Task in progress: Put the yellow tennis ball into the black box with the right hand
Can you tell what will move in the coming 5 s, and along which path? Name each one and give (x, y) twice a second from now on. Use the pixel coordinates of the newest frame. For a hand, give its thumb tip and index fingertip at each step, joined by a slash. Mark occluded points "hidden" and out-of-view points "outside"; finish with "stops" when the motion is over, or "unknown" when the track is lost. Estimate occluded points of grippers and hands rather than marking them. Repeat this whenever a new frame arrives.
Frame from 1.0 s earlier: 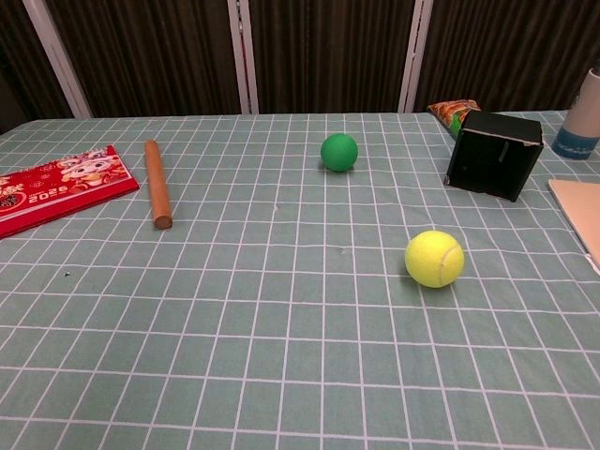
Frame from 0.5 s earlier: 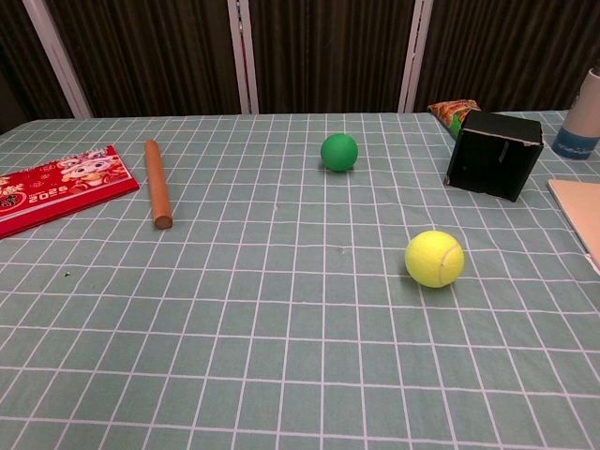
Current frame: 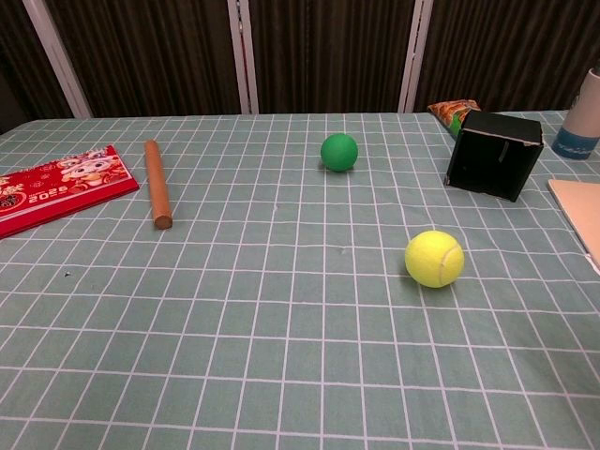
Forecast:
yellow tennis ball: (434, 259) (434, 259) (434, 259) (434, 258) (436, 252) (444, 239) (454, 226) (469, 213) (495, 200) (511, 196) (516, 193)
right robot hand: outside (490, 314)/(481, 314) (422, 310)/(413, 313) (402, 301)/(393, 301) (405, 290)/(386, 274) (421, 273)/(395, 238) (429, 263)/(404, 221) (449, 252)/(425, 210) (487, 240)/(464, 199) (506, 226)/(481, 187) (506, 219)/(479, 184)

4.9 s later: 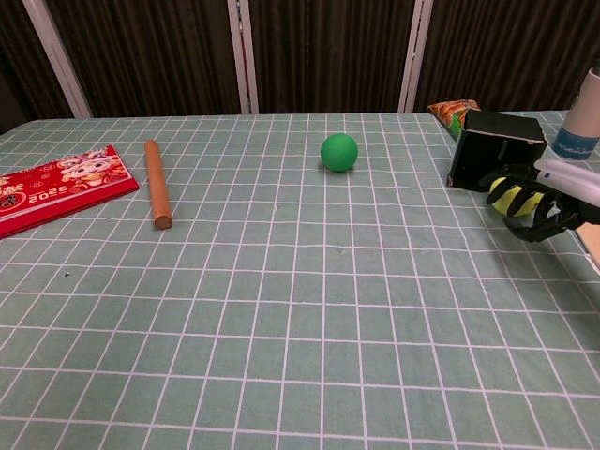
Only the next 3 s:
yellow tennis ball: (516, 194) (517, 188) (525, 181) (516, 174) (504, 173) (490, 160) (492, 160)
right robot hand: (505, 219)/(479, 184) (506, 218)/(479, 187) (543, 229)/(511, 201) (551, 212)/(518, 185) (527, 202)/(491, 166) (529, 204)/(493, 163) (547, 212)/(506, 167)

